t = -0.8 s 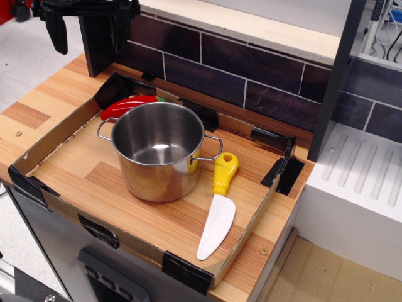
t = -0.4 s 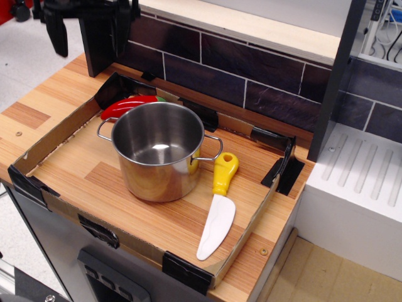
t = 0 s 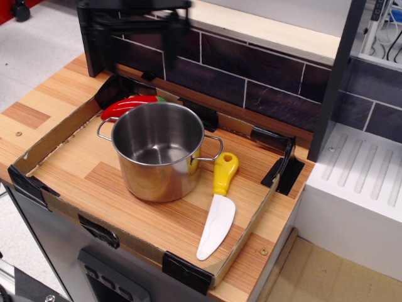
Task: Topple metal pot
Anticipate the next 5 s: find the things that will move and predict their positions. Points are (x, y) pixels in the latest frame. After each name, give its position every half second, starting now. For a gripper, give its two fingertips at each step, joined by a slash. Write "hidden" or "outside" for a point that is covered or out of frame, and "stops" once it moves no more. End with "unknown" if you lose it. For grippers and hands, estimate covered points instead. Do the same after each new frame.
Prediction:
metal pot: (159, 151) (159, 151) (159, 151) (159, 151) (158, 152) (142, 131) (126, 110) (115, 95) (120, 105) (118, 126) (111, 142)
black robot gripper: (111, 70)/(170, 68) (139, 99)/(192, 96) (168, 128)/(214, 125) (180, 131)/(216, 128) (192, 134)/(205, 132) (175, 117)/(188, 115) (159, 101)/(172, 98) (147, 89)/(159, 87) (146, 101)/(156, 102) (140, 117)/(150, 119) (133, 128)/(143, 127)

